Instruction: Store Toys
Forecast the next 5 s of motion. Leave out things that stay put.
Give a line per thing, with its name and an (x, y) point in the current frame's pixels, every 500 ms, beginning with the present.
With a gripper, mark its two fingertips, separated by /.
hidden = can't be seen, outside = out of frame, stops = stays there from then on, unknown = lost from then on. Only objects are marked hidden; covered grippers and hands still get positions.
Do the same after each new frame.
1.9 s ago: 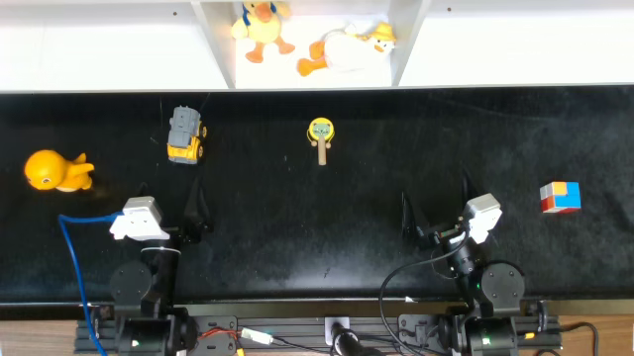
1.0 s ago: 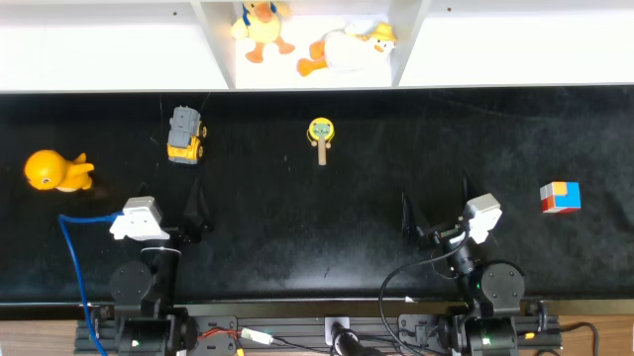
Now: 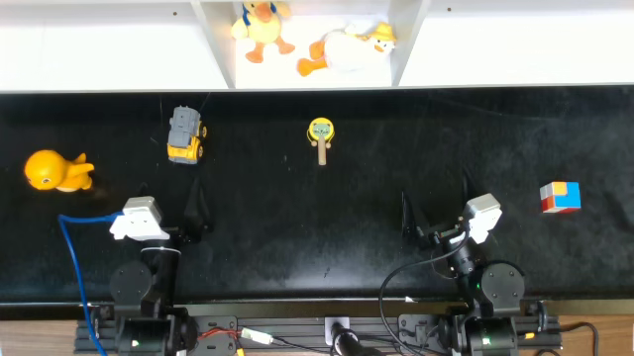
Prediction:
orange dinosaur toy: (57, 171) (57, 171) (57, 171) (57, 171) (57, 171) (57, 171) (57, 171) (57, 171) (57, 171) (52, 165) (46, 159)
robot's left gripper: (147, 185)/(195, 181) (147, 185)/(195, 181) (146, 184)/(195, 180) (109, 200)/(162, 184) (43, 177)/(107, 151) outside/(45, 162) outside/(54, 161) (5, 198)/(59, 177) (13, 196)/(66, 185) (31, 187)/(65, 182) (35, 171)/(46, 169)

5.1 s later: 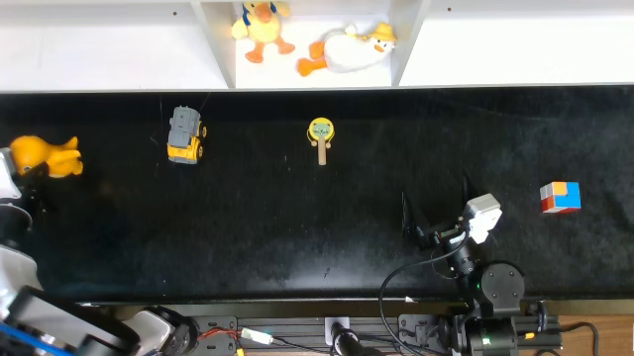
orange dinosaur toy: (45, 157) (51, 105) (52, 71) (60, 50) (65, 43) stops
robot's left gripper: (34, 168)/(43, 167) (38, 114)/(43, 113) (41, 83)/(44, 82) (50, 54)/(54, 53) (60, 57)/(63, 57) (53, 53)/(56, 53) (55, 52)/(57, 51) (41, 54)/(71, 46) (38, 58)/(77, 47) (25, 67)/(79, 51) (33, 97)/(93, 84)

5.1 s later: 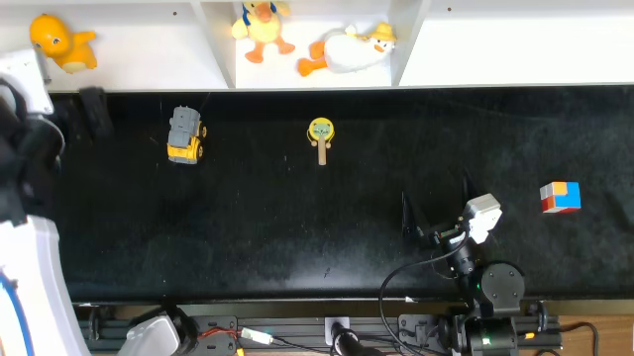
grey and yellow toy truck: (186, 135) (186, 135) (186, 135) (186, 135) (186, 135) (184, 135) (172, 123) (153, 87) (155, 65) (159, 59) (160, 59)
robot's left gripper: (40, 109)/(100, 95) (125, 135)/(179, 136) (149, 145)/(196, 146) (165, 139)/(209, 141) (165, 135)/(202, 136) (171, 133)/(194, 134) (154, 117)/(179, 117) (136, 82)/(163, 80) (142, 61)/(167, 59) (146, 56)/(171, 55) (146, 55)/(172, 55)

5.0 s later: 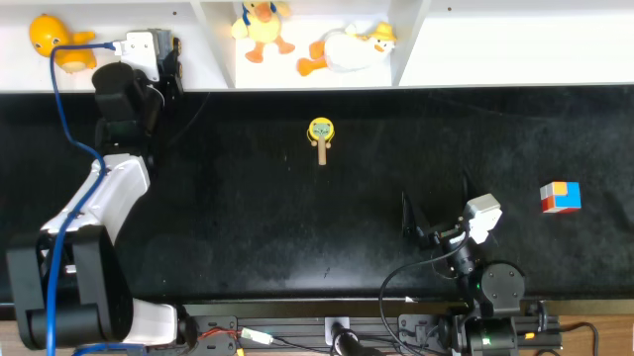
robot's left gripper: (146, 55)/(172, 55) (146, 51)/(172, 50) (132, 47)/(182, 47) (123, 54)/(177, 53) (100, 122)/(163, 122) (116, 181)/(176, 180) (122, 183)/(181, 183) (135, 184)/(186, 178) stops

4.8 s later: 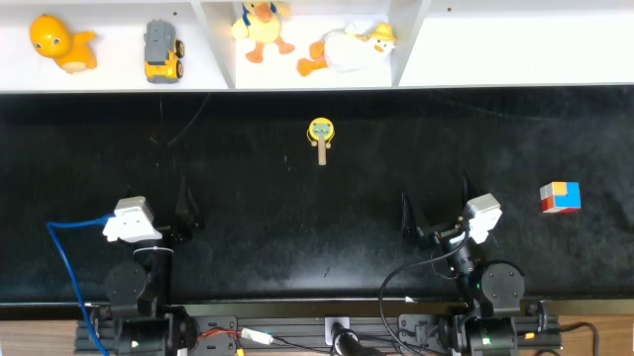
robot's right gripper: (405, 190)/(454, 174) (405, 190)/(454, 174) (405, 190)/(454, 174) (405, 190)/(454, 174) (401, 195)/(446, 180) (394, 163)/(444, 149) (324, 165)/(375, 147) (302, 160)/(352, 157) (302, 161)/(348, 160) (305, 160)/(338, 158) (320, 158)/(323, 157)

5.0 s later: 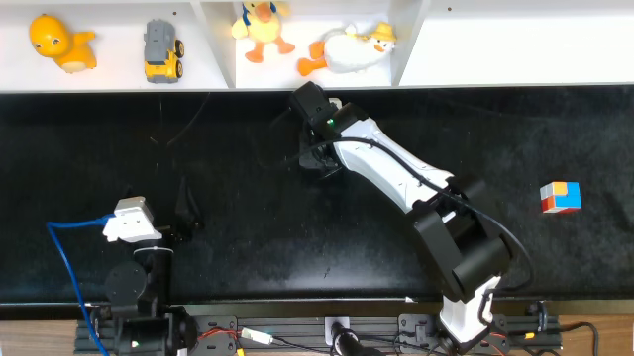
yellow rattle drum: hidden hidden hidden hidden (483, 83) (457, 65) (450, 49) stops
robot's right gripper: (320, 158)/(323, 157) (320, 165)/(320, 165) (372, 188)/(372, 188) (467, 157)/(467, 157) (474, 102)/(475, 102) (458, 72)/(458, 72) (443, 70)/(454, 68) (440, 95)/(490, 103) (538, 136)/(575, 186) (607, 176)/(625, 233) (590, 181)/(605, 231)

